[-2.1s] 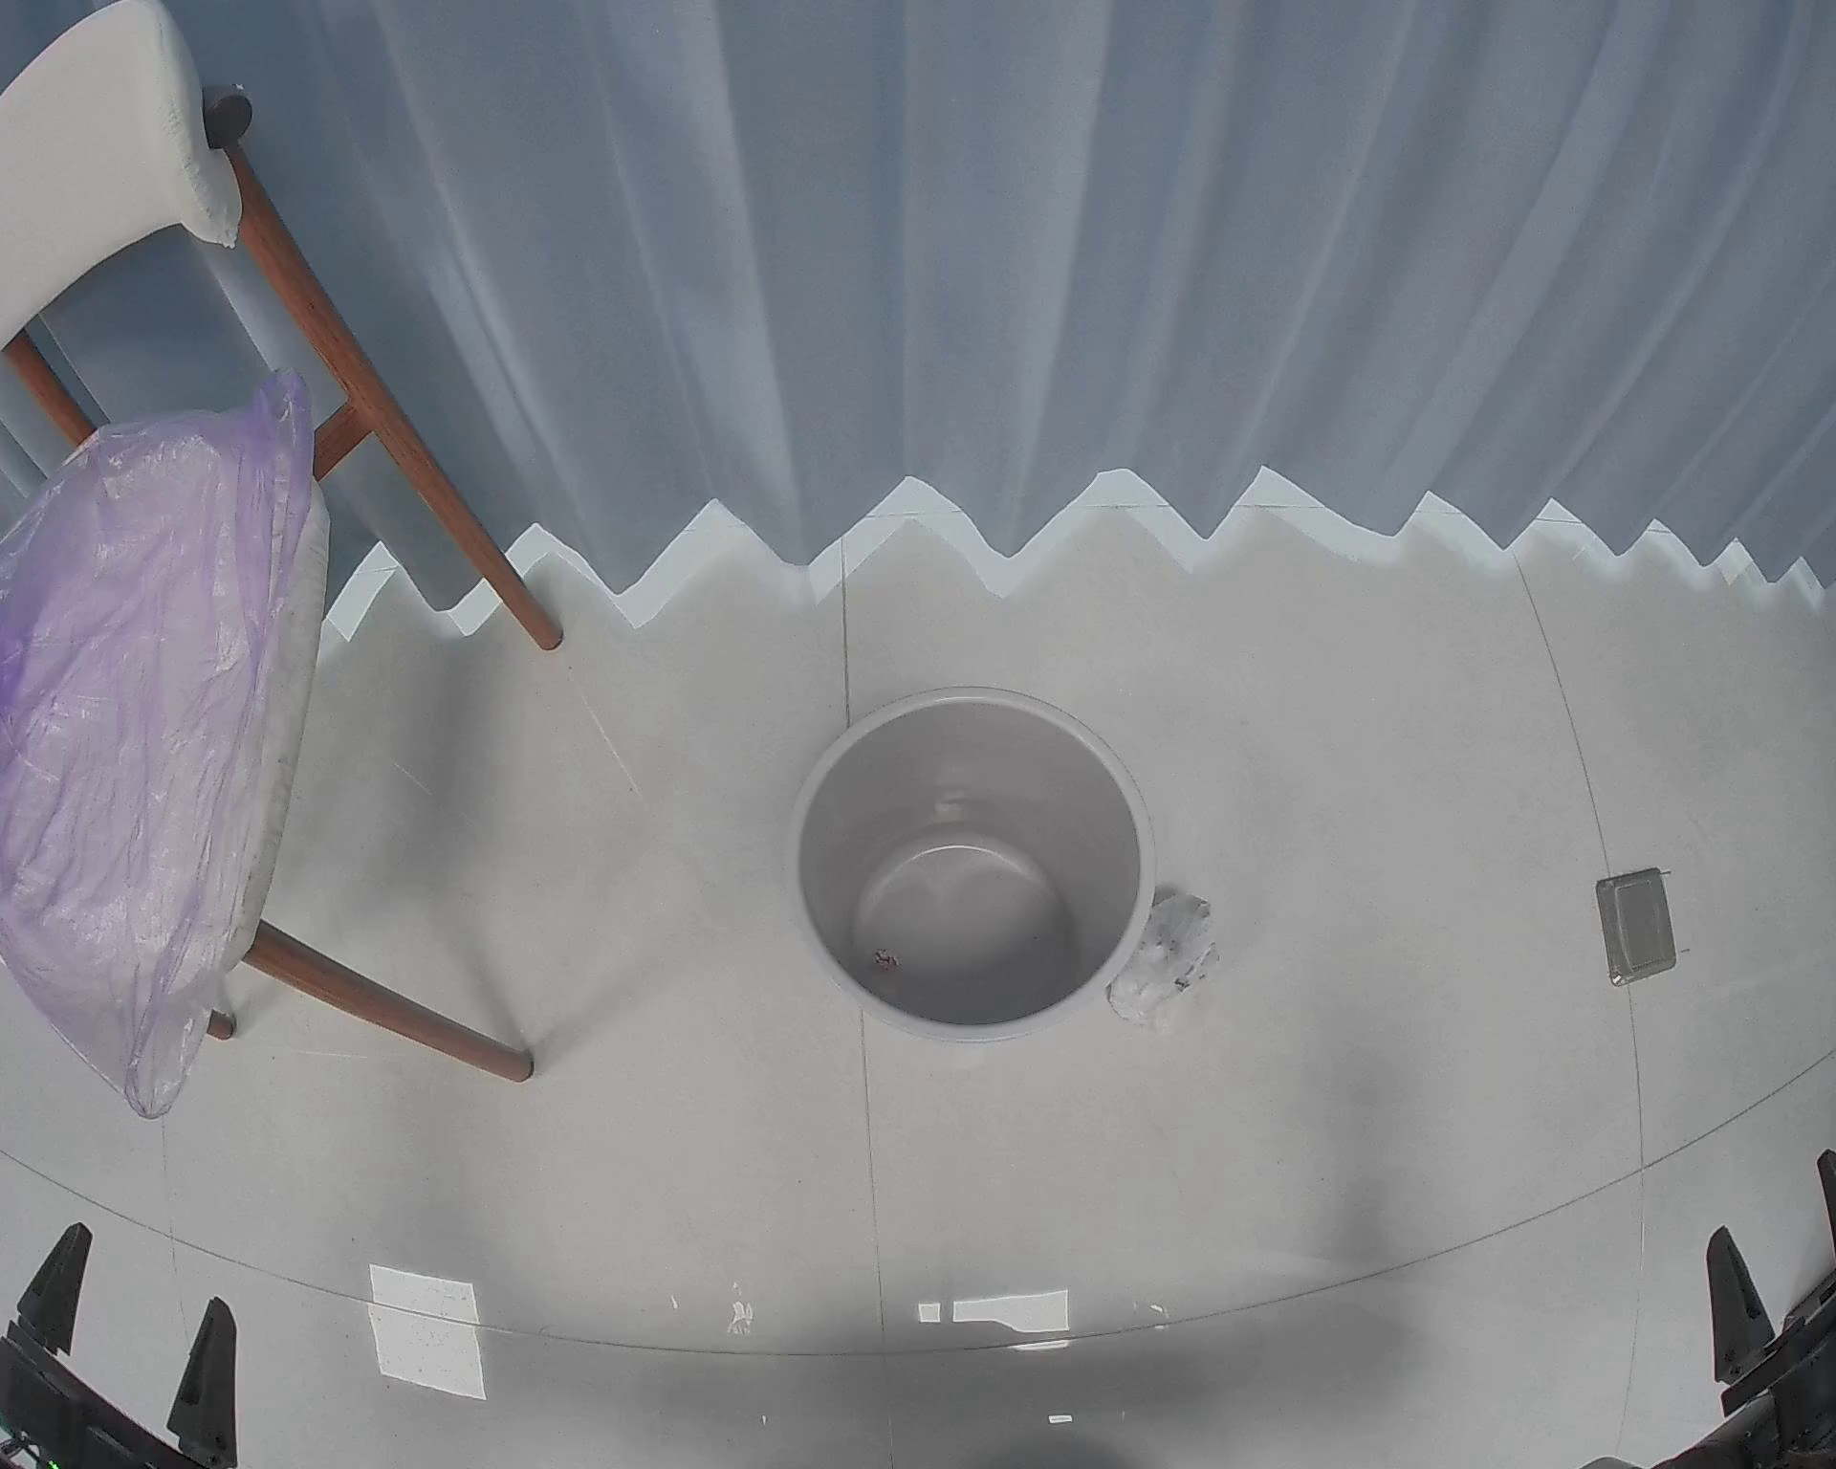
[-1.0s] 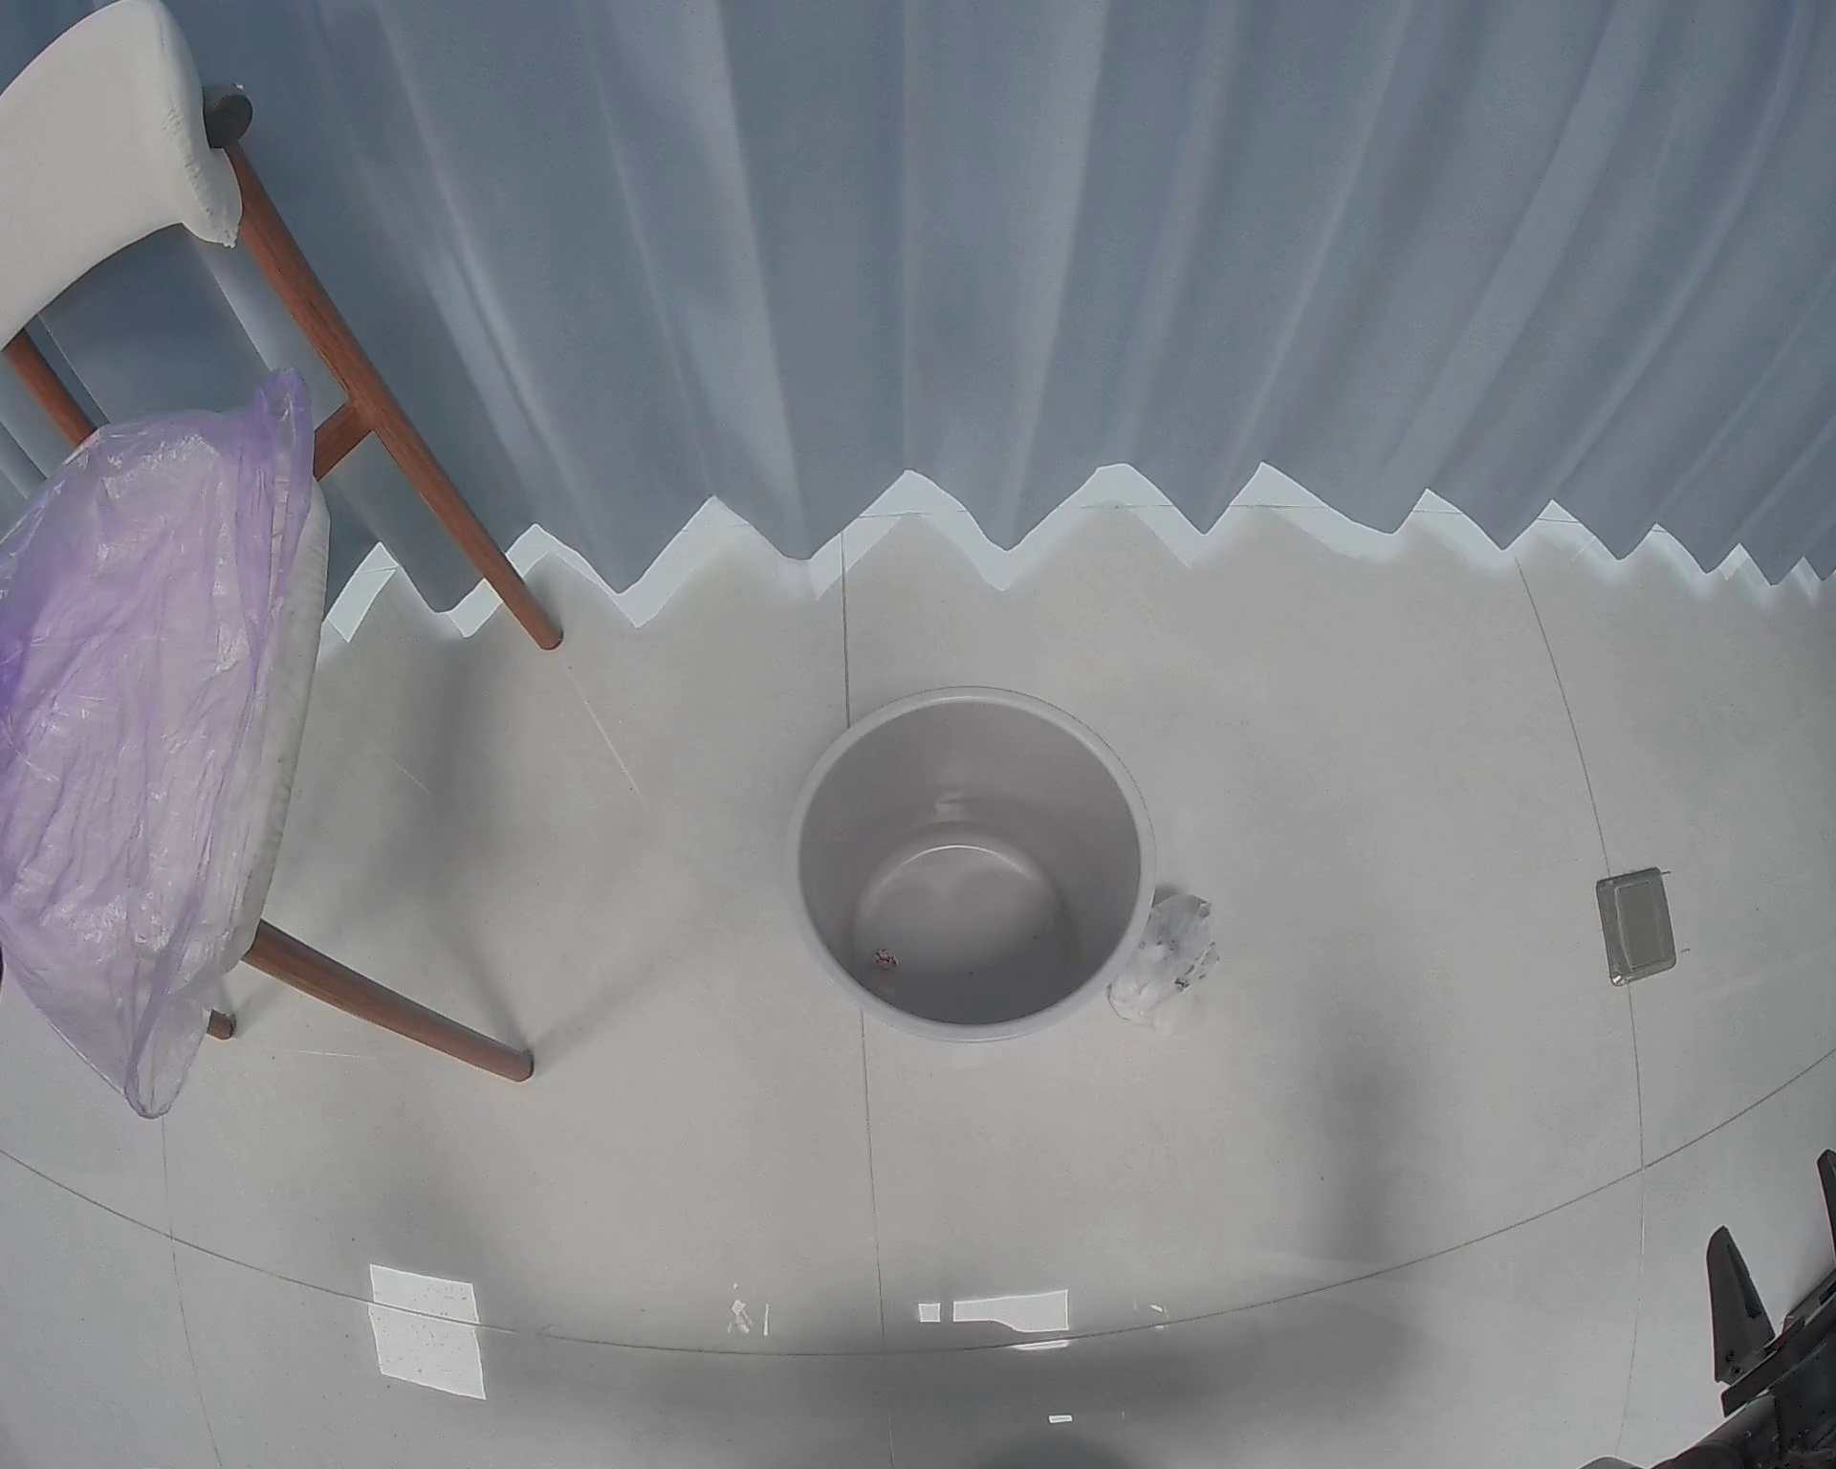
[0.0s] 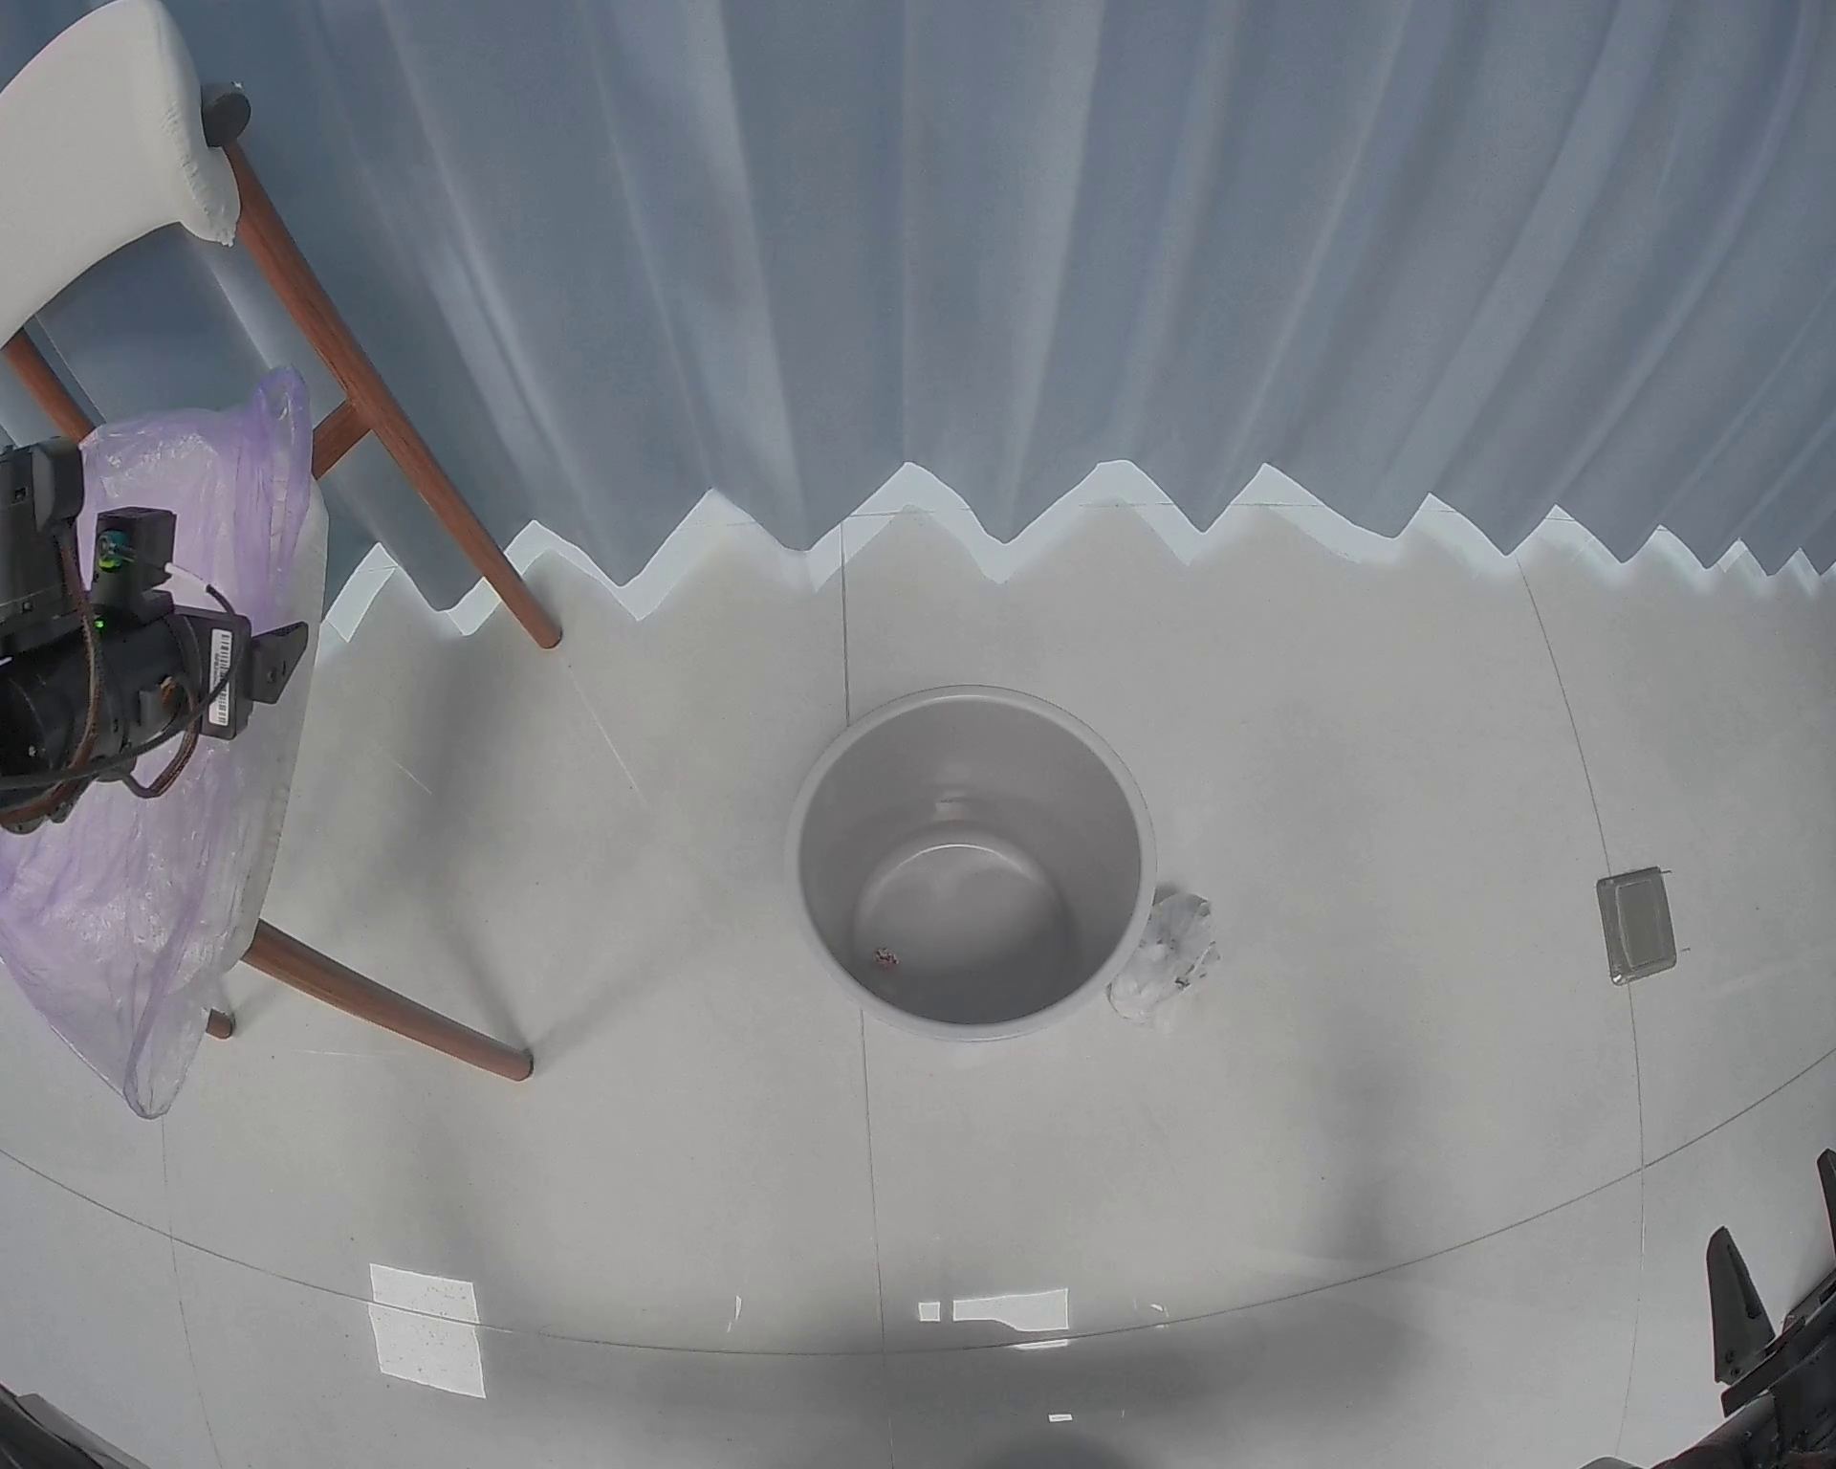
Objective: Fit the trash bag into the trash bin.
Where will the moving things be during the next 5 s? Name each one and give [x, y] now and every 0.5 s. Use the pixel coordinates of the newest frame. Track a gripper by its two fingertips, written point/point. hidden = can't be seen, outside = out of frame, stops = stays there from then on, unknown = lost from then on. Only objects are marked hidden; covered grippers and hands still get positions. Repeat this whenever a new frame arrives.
purple plastic trash bag: [149, 717] [149, 717] [149, 717] [172, 713] [201, 708] [229, 703] [459, 703] [746, 674] [912, 674] [961, 769] [941, 838]
robot's left gripper: [161, 611]/[298, 635] [197, 608]/[330, 633] [204, 616]/[333, 643] [228, 620]/[238, 621] [234, 585]/[241, 584] [358, 483]/[365, 481] [640, 318]/[649, 315] [979, 345]/[991, 341] [1014, 413]/[1026, 410] [868, 639]/[878, 639] [850, 876]/[860, 879]

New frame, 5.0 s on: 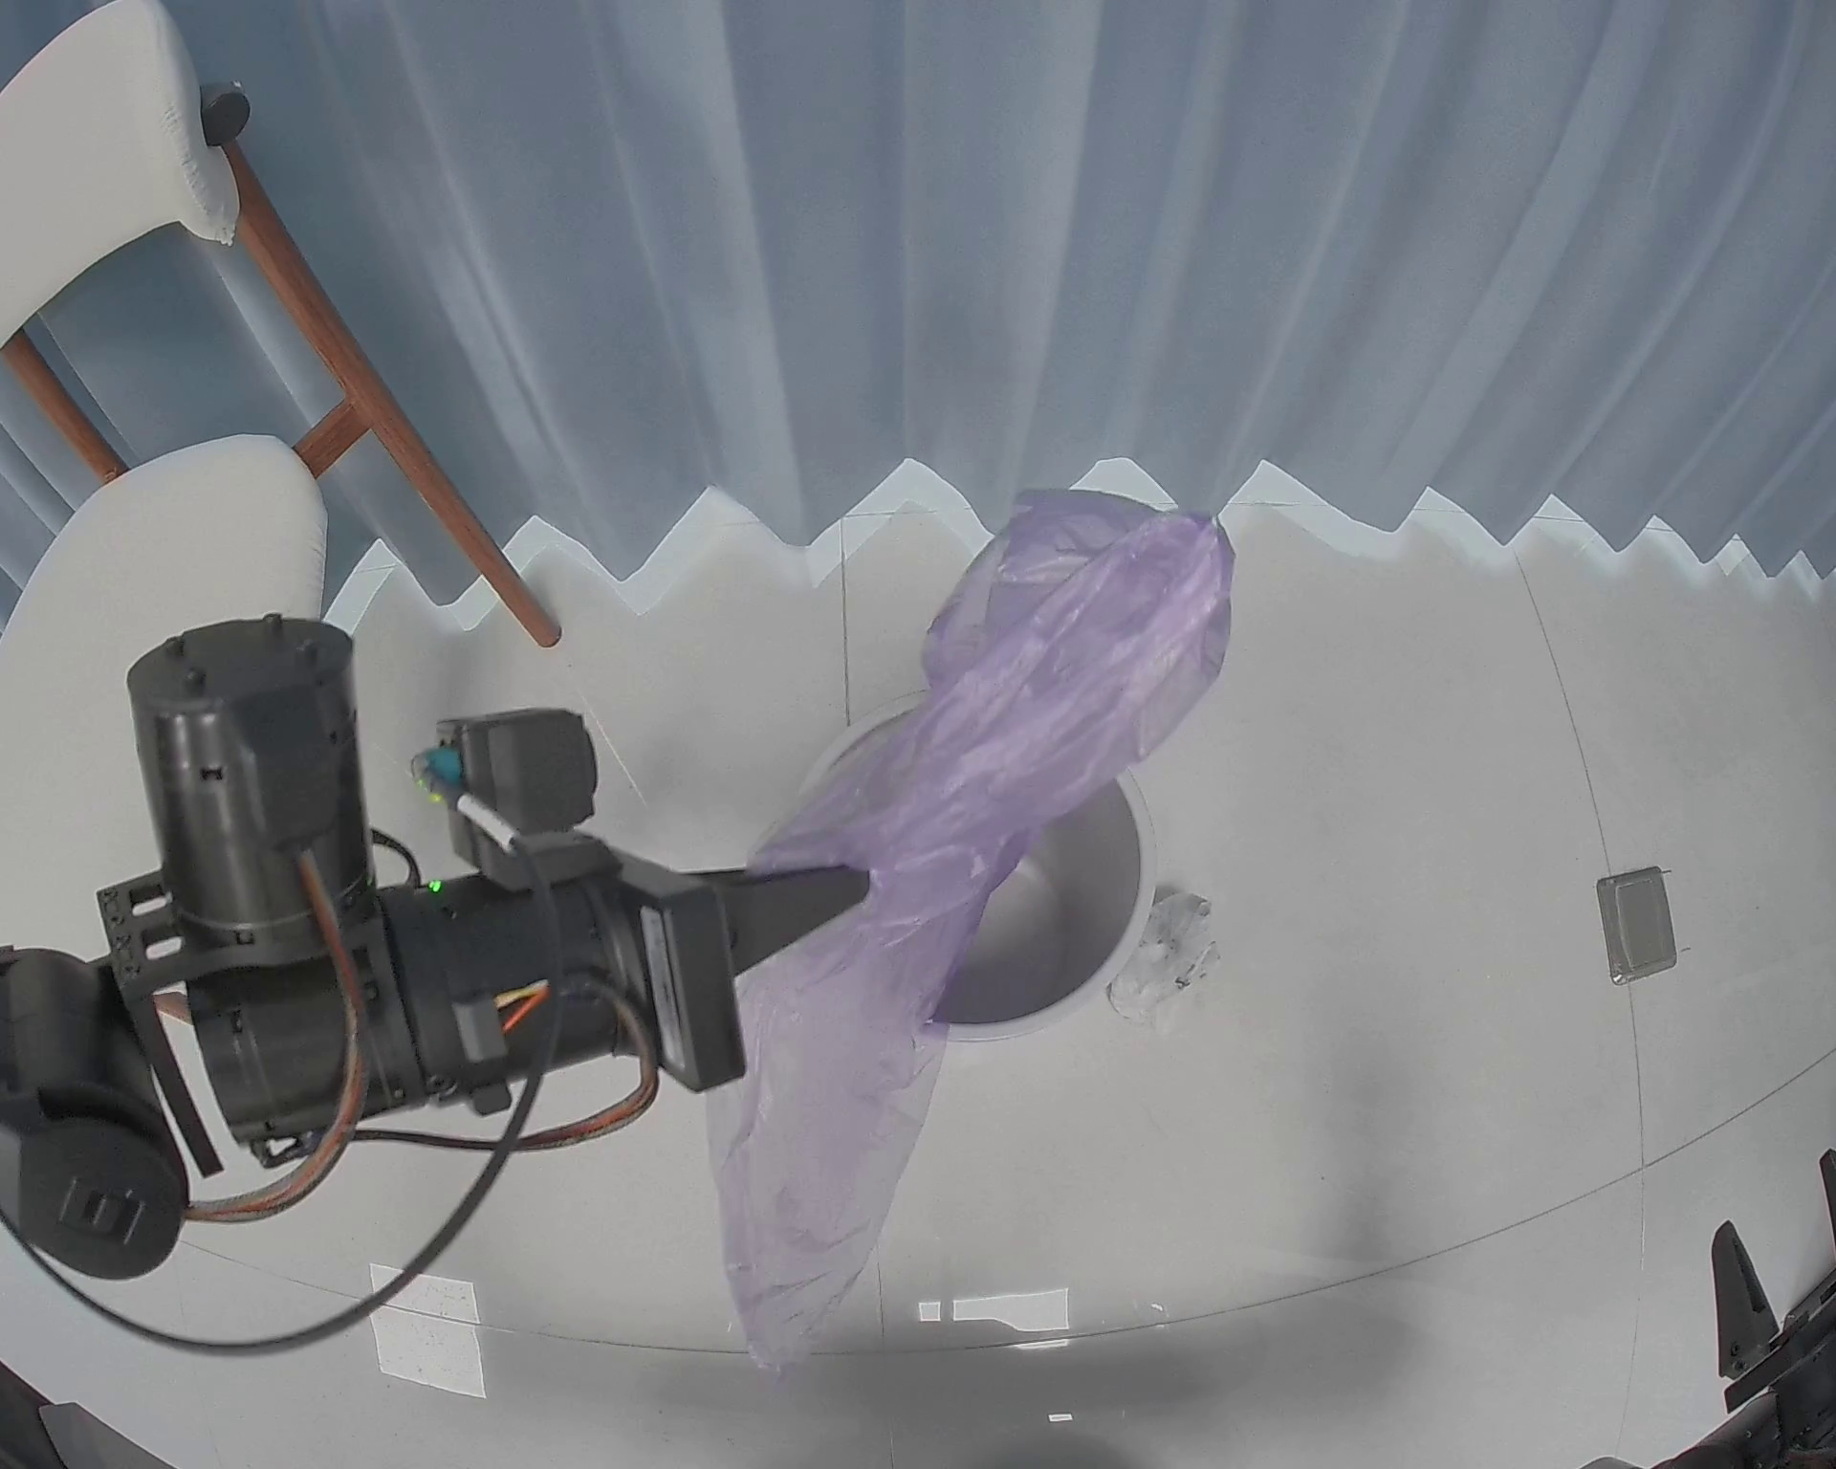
purple plastic trash bag: [941, 838] [884, 855] [901, 786] [915, 798] [907, 819] [898, 841] [880, 848] [854, 847] [846, 876] [858, 894] [904, 864]
robot's left gripper: [850, 876]/[860, 879] [783, 884]/[793, 887] [846, 602]/[855, 600] [822, 620]/[832, 618] [854, 628]/[863, 626] [845, 644]/[857, 642] [761, 677]/[774, 679] [753, 713]/[766, 716] [757, 720]/[770, 723] [808, 644]/[820, 645] [883, 639]/[895, 640]
robot's right gripper: [1727, 1230]/[1824, 1165] [1727, 1230]/[1824, 1165] [1727, 1231]/[1824, 1165] [1718, 1235]/[1816, 1169] [1759, 1134]/outside [1638, 883]/[1721, 877] [1343, 768]/[1401, 772] [1164, 598]/[1170, 598] [1029, 722]/[1035, 721] [970, 880]/[976, 877] [1275, 757]/[1281, 757]

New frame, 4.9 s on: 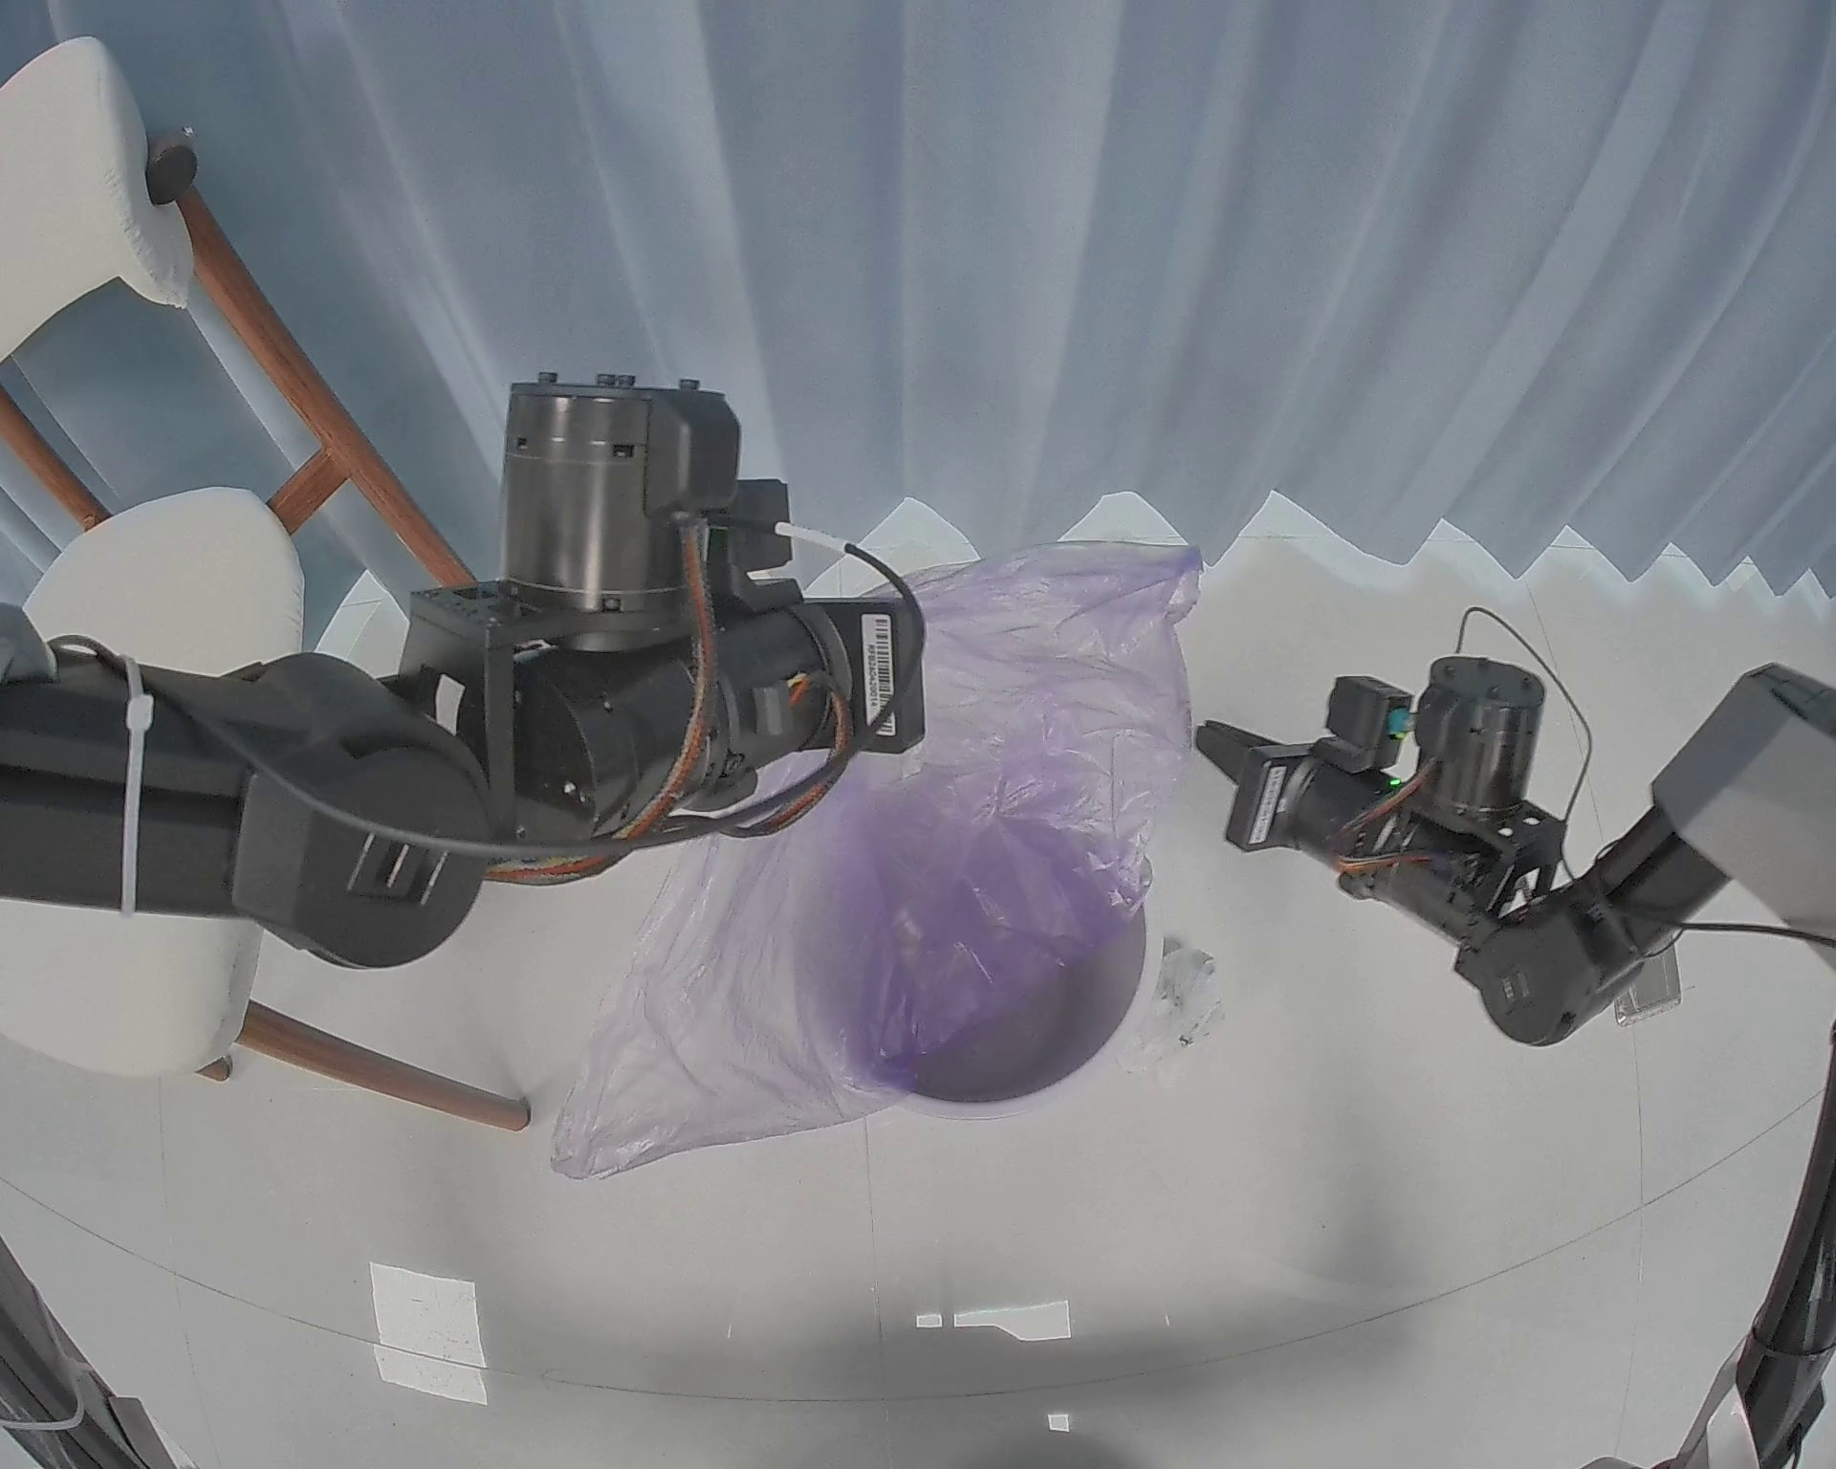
purple plastic trash bag: [904, 855] [907, 895] [920, 926] [928, 959] [921, 961] [909, 961] stops
robot's left gripper: [876, 632]/[888, 633] [920, 684]/[931, 687] [963, 772]/[974, 779] [969, 819]/[979, 826] [955, 814]/[965, 822] [933, 801]/[942, 808] [942, 807]/[952, 815] [942, 801]/[952, 809] [925, 818]/[935, 825] [911, 810]/[921, 817] [904, 803]/[914, 809]
robot's right gripper: [1208, 743]/[1214, 743] [1305, 839]/[1311, 842] [1218, 761]/[1306, 874] [1174, 770]/[1285, 885] [1132, 780]/[1249, 881] [1121, 894]/[1247, 978] [1087, 897]/[1220, 971] [1109, 876]/[1240, 942] [1132, 760]/[1262, 814] [1122, 804]/[1266, 850] [1131, 870]/[1228, 902]

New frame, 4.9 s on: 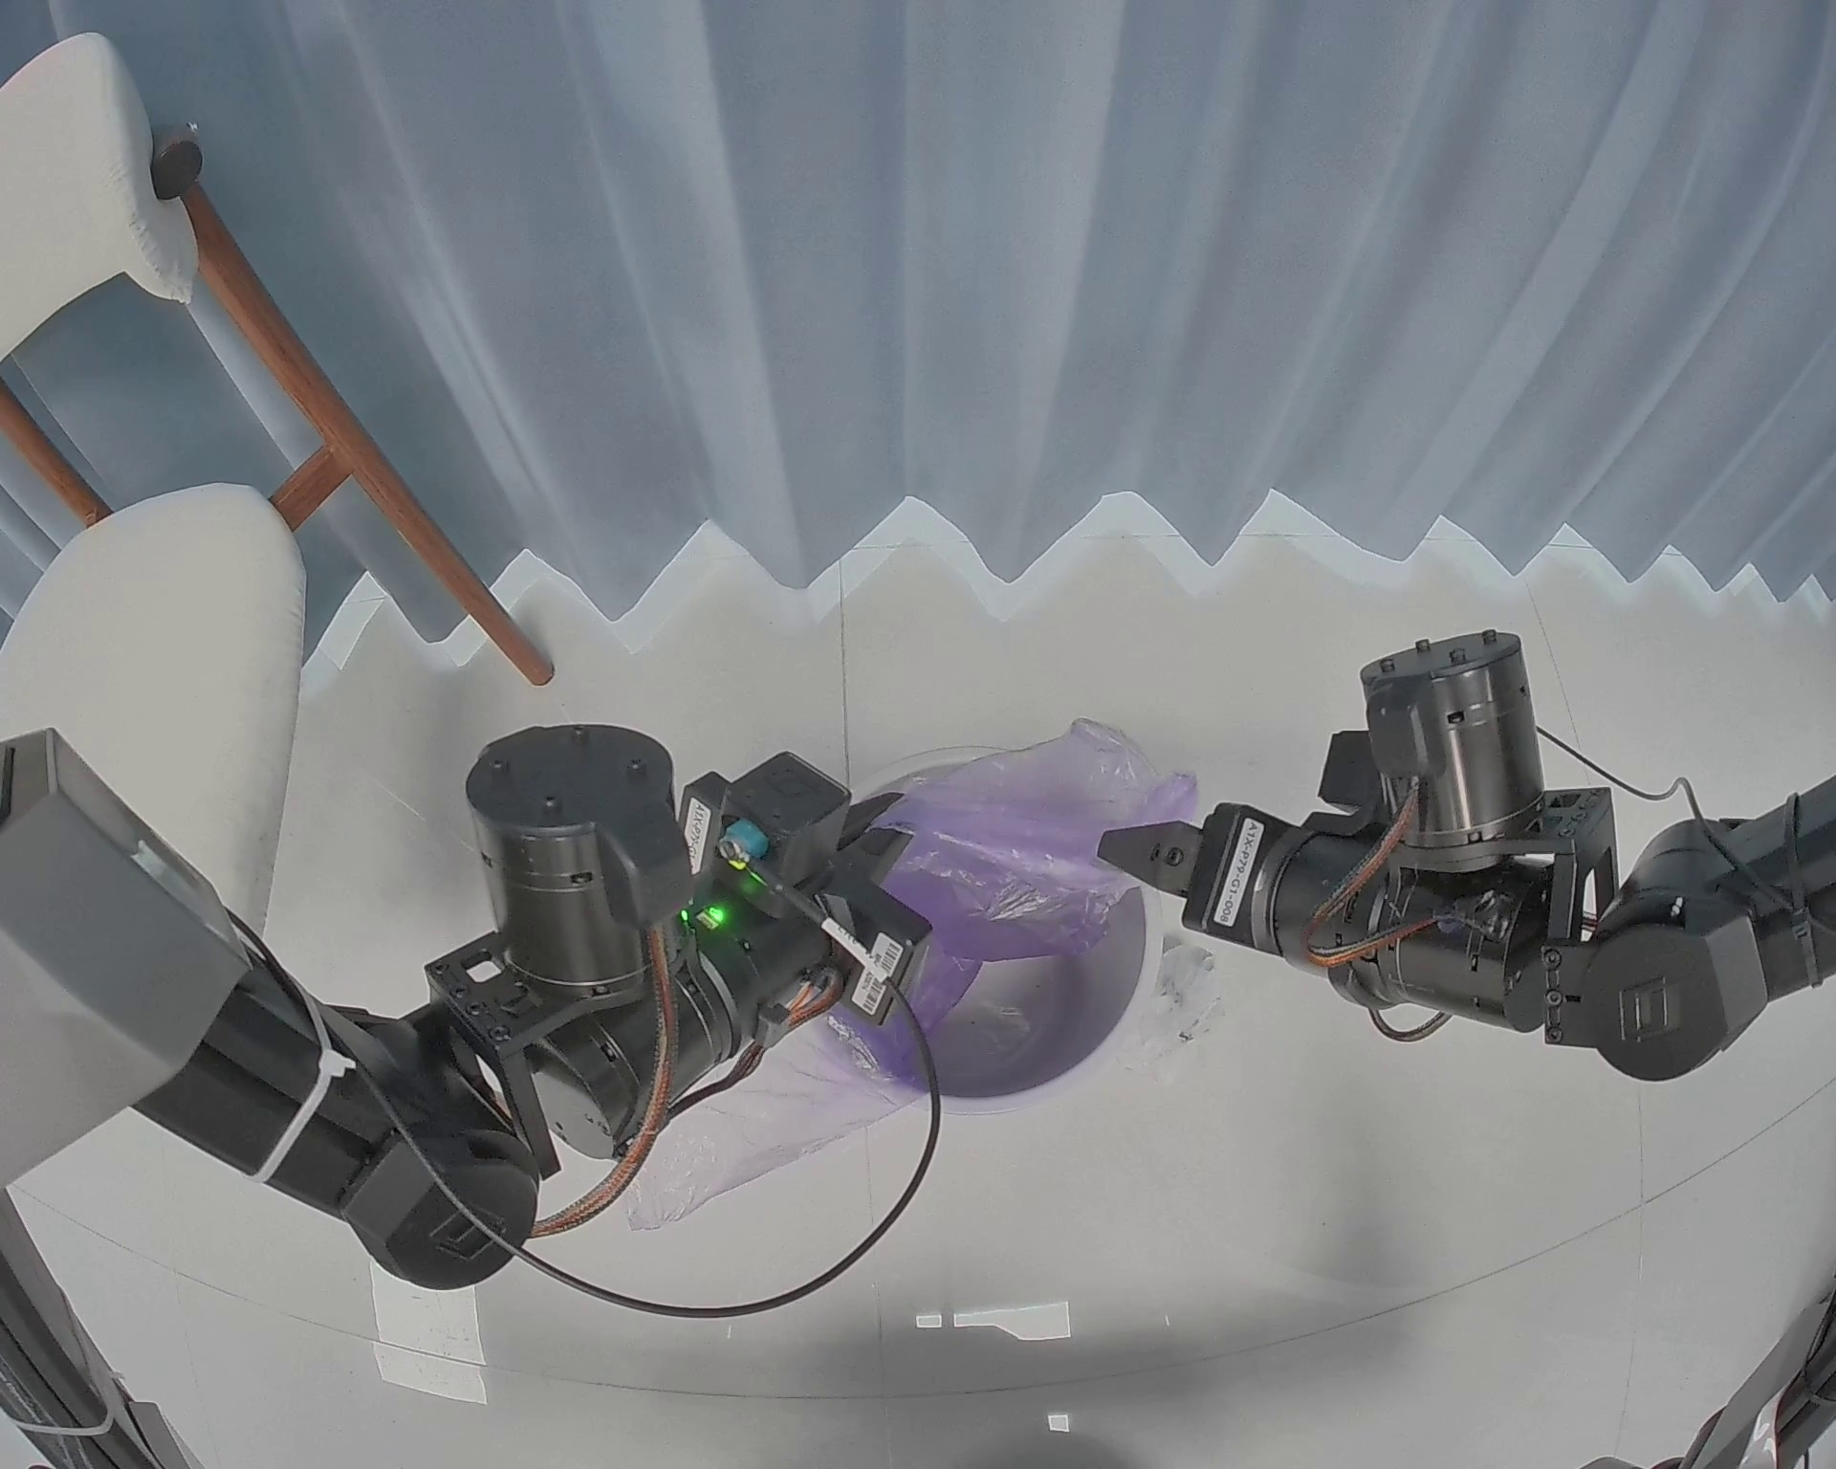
purple plastic trash bag: [907, 952] [907, 958] [935, 958] [960, 965] [975, 966] [981, 961] [979, 961] [977, 961] [975, 961] [981, 961] [991, 957]
robot's left gripper: [901, 803]/[912, 810] [934, 814]/[945, 821] [910, 838]/[1012, 899] [834, 907]/[1037, 955] [665, 939]/[813, 967] [682, 1063]/[819, 1159] [647, 1037]/[779, 1115] [660, 1041]/[793, 1114] [676, 1012]/[812, 1063] [644, 1025]/[779, 1051] [677, 1030]/[815, 1047]
robot's right gripper: [1116, 853]/[1251, 898] [1139, 874]/[1148, 876] [1172, 803]/[1180, 804] [1238, 825]/[1244, 824] [1261, 818]/[1267, 817] [1266, 805]/[1272, 804] [1257, 813]/[1263, 812] [1255, 811]/[1261, 810] [1255, 811]/[1261, 810] [1270, 813]/[1276, 812] [1293, 836]/[1299, 835]

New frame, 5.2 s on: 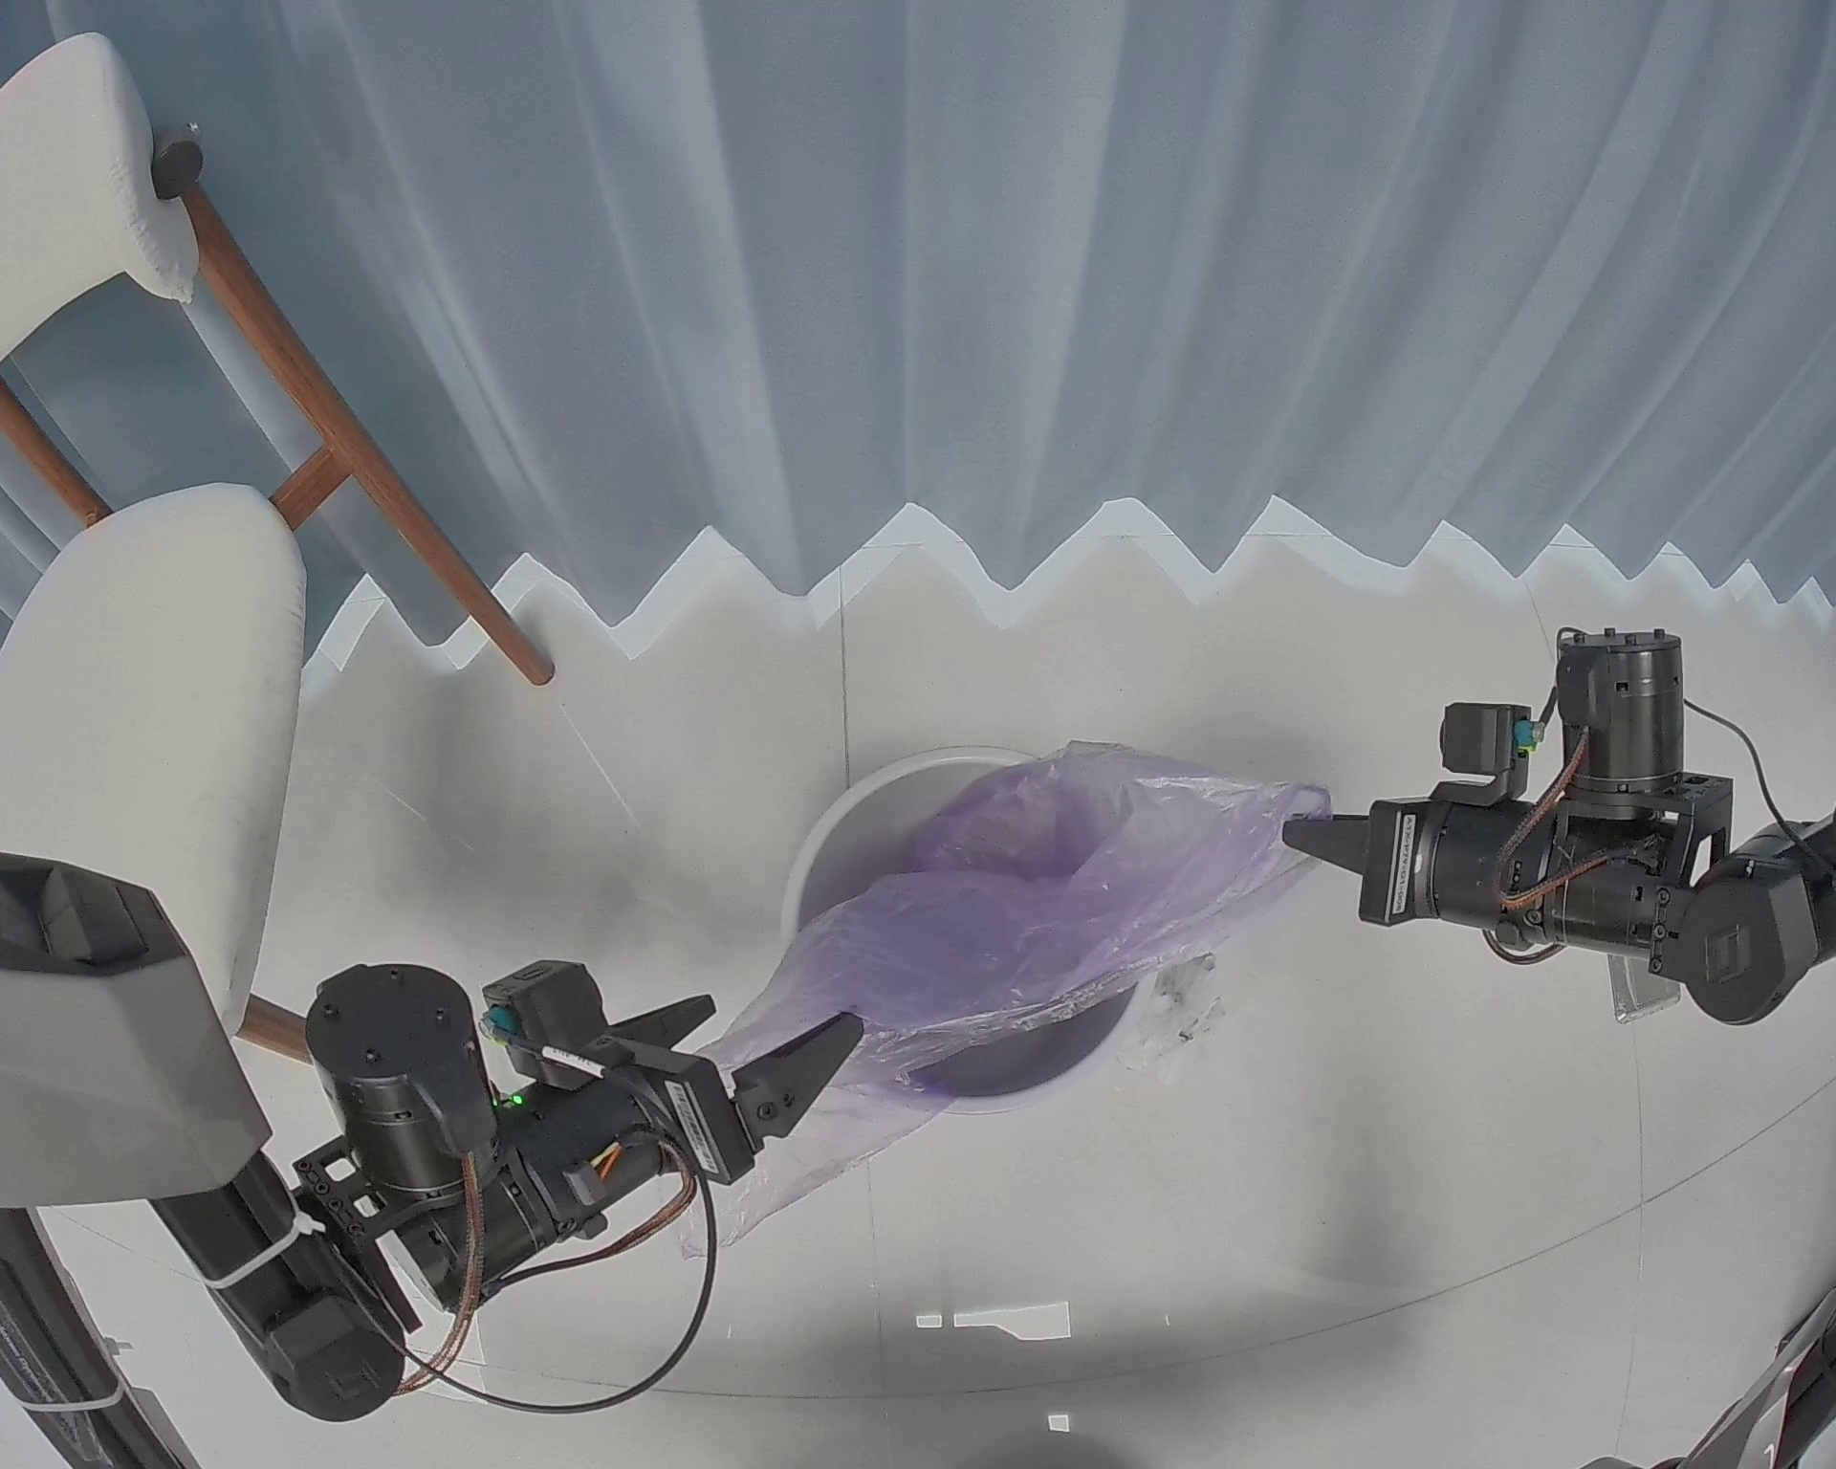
purple plastic trash bag: [995, 955] [993, 953] [997, 938] [1002, 928] [993, 920] [982, 860] [977, 820] [980, 810] stops
robot's left gripper: [708, 1002]/[849, 1019] [656, 969]/[788, 970] [655, 1011]/[785, 1013] [668, 1064]/[801, 1075] [773, 988]/[781, 988] [848, 740]/[854, 736] [781, 703]/[787, 699] [767, 729]/[773, 726] [818, 733]/[824, 729] [846, 713]/[853, 710] [851, 711]/[858, 708]
robot's right gripper: [1293, 838]/[1299, 837] [1295, 820]/[1301, 819] [1290, 754]/[1296, 754] [1301, 703]/[1306, 703] [1277, 746]/[1283, 746] [1189, 733]/[1195, 734] [1236, 679]/[1242, 680] [1226, 682]/[1231, 683] [1183, 680]/[1273, 717] [1044, 679]/[1152, 772] [973, 686]/[1077, 760]

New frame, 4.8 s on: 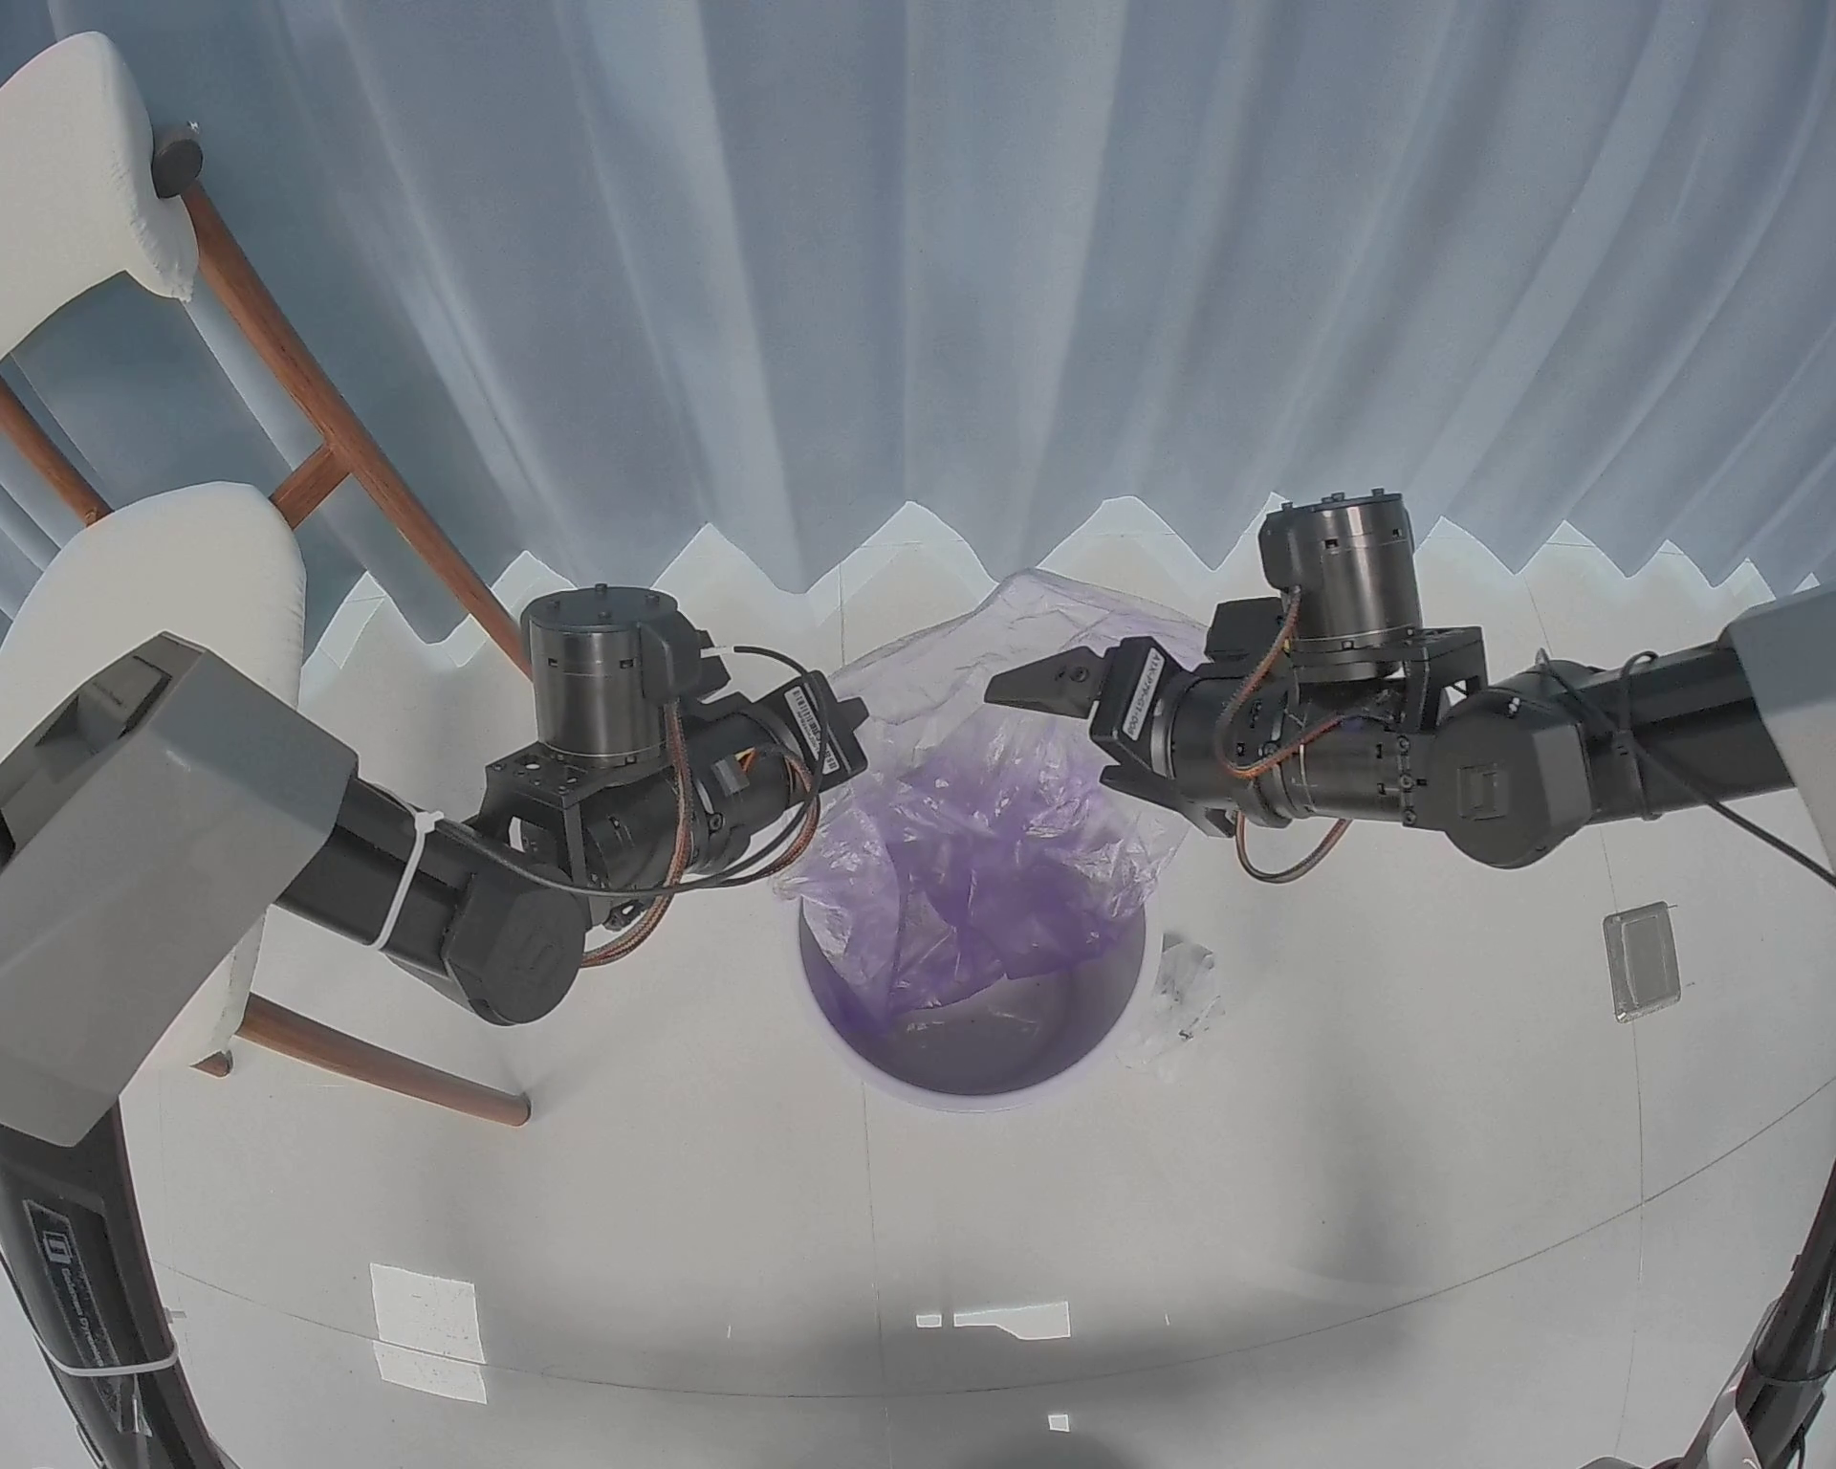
purple plastic trash bag: [993, 795] [978, 811] [964, 835] [950, 894] [945, 937] [949, 934] [952, 930] [960, 927] [970, 924] [982, 926] [996, 928]
robot's left gripper: [852, 713]/[859, 710] [826, 705]/[832, 701] [767, 808]/[774, 807] [746, 909]/[753, 909] [729, 932]/[736, 933] [670, 876]/[799, 882] [724, 743]/[856, 763] [750, 705]/[885, 742] [737, 735]/[873, 775] [813, 765]/[952, 815] [891, 794]/[1036, 856]
robot's right gripper: [995, 699]/[1107, 781] [1010, 777]/[1019, 783] [1099, 1015]/[1106, 1018] [1096, 1136]/[1104, 1138] [1121, 1148]/[1135, 1152] [1094, 1108]/[1236, 1136] [1102, 954]/[1228, 967] [1241, 910]/[1249, 911] [1230, 906]/[1237, 907] [1260, 913]/[1267, 914] [1260, 928]/[1369, 944]

